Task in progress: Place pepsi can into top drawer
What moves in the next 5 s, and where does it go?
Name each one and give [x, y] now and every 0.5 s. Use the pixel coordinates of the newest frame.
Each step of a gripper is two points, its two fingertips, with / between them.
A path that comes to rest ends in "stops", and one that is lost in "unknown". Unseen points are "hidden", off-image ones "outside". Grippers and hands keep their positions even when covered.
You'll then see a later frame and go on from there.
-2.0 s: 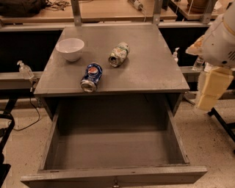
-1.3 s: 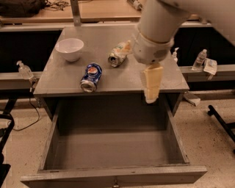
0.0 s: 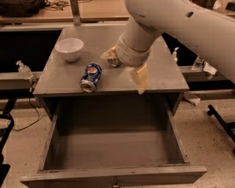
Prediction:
blue pepsi can: [91, 77] [91, 77] [91, 77] [91, 77] [91, 77] [91, 77] [91, 77] [90, 74] [89, 70] [95, 76] [102, 81]
robot gripper: [101, 57]/[141, 94] [99, 57]/[140, 93] [93, 55]/[137, 87] [84, 56]/[131, 81] [75, 59]/[124, 77] [69, 65]/[116, 77] [70, 75]/[110, 83] [73, 73]/[105, 79] [76, 72]/[99, 75] [82, 77]/[105, 81] [88, 82]/[111, 87]

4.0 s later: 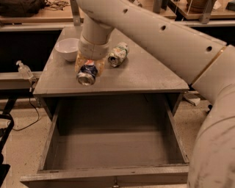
blue pepsi can: [89, 70] [95, 76] [102, 81] [110, 88] [120, 99] [126, 108] [126, 111] [123, 125] [122, 131] [119, 138] [117, 143]
robot gripper: [76, 72]/[99, 75] [82, 77]/[105, 81] [88, 82]/[111, 87] [95, 88]/[119, 94] [108, 98]/[129, 105] [115, 106]/[135, 114] [115, 111]/[134, 118] [114, 126]/[132, 130] [113, 133]/[131, 135] [110, 141]/[129, 141] [108, 146]/[127, 145]

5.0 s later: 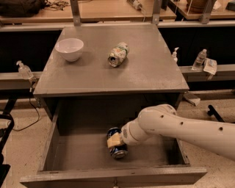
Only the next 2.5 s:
robot gripper: [108, 146]/[127, 145] [108, 146]/[127, 145] [105, 146]/[129, 147] [100, 144]/[131, 148] [98, 144]/[133, 148] [96, 140]/[134, 142]

